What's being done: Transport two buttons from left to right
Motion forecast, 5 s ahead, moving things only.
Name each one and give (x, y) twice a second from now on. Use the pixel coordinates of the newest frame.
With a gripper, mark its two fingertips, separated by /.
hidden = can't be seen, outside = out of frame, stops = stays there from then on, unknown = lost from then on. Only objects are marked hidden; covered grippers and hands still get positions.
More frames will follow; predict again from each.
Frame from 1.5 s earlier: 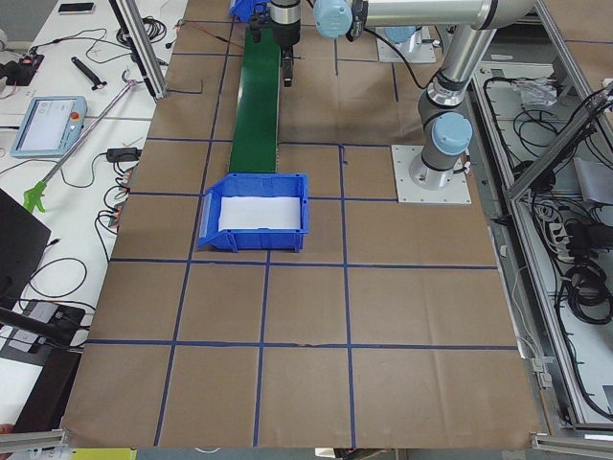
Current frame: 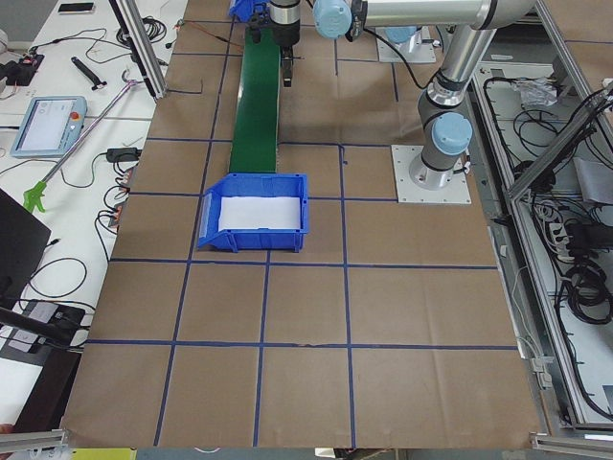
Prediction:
robot's right gripper: outside (256, 1)/outside (256, 1)/outside outside outside outside outside outside outside stops

